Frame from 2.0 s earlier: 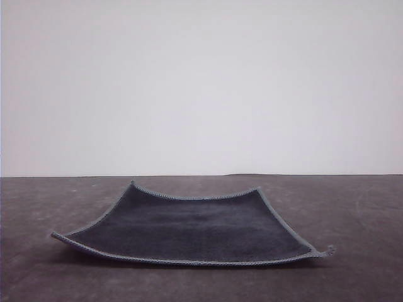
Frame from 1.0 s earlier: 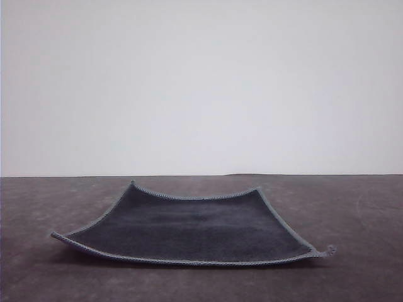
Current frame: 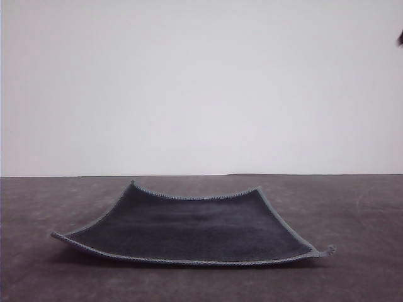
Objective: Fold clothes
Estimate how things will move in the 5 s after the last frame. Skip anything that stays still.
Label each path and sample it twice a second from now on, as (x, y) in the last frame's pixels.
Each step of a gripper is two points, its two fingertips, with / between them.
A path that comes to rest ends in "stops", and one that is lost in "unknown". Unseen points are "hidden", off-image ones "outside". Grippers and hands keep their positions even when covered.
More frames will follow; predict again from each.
purple and grey cloth: (191, 228) (191, 228) (191, 228) (191, 228) (191, 228) (191, 228) (191, 228) (191, 226) (190, 224) (190, 222) (189, 220)
robot's left gripper: outside (44, 114)/(46, 113) (49, 156)/(50, 155) (44, 161)/(66, 147) (91, 174)/(110, 160) (128, 187)/(145, 174) (134, 199)/(151, 187) (138, 198)/(153, 188) (144, 195)/(145, 194) (126, 187)/(126, 187) (113, 188)/(114, 187)
robot's right gripper: (392, 45)/(393, 45) (334, 124)/(335, 124) (325, 154)/(326, 154) (309, 146)/(335, 160) (273, 146)/(295, 161) (248, 170)/(268, 184) (230, 180)/(248, 193) (237, 187)/(249, 195) (245, 193)/(245, 193) (262, 185)/(262, 185) (271, 187)/(271, 187)

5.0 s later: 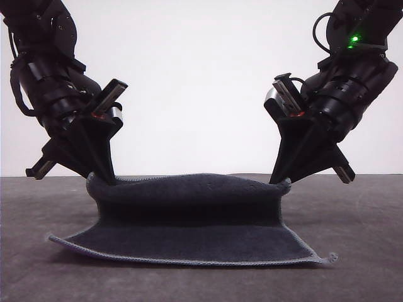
purple and grey cloth: (189, 220) (187, 221) (182, 237) (182, 237) (182, 237) (182, 237) (182, 237) (182, 237) (181, 237) (144, 232) (118, 224)
robot's left gripper: (113, 188)/(114, 187) (98, 183)/(100, 182) (85, 193)/(107, 171) (84, 180)/(108, 155) (57, 81)/(80, 63) (4, 128)/(32, 109) outside/(23, 145) outside/(26, 142) stops
robot's right gripper: (271, 187)/(271, 187) (281, 186)/(281, 187) (275, 174)/(294, 197) (276, 136)/(296, 161) outside/(369, 7) (364, 76)/(390, 97) (296, 183)/(322, 210) (264, 211)/(287, 238) (266, 227)/(266, 227) (188, 183)/(188, 183) (91, 171)/(91, 171)

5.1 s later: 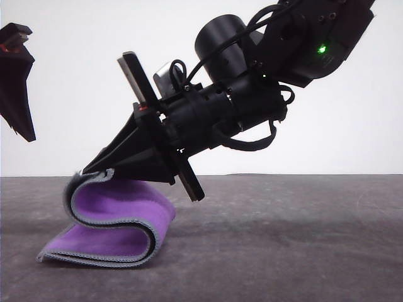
purple and grey cloth: (113, 222) (115, 230) stops
robot's left gripper: outside/(28, 142) outside/(28, 142) outside/(24, 142) outside/(7, 142) outside/(7, 141) outside outside outside outside outside outside
robot's right gripper: (82, 173)/(82, 173) (71, 168)/(92, 198) (101, 146)/(118, 175) (291, 111)/(312, 122) outside outside stops

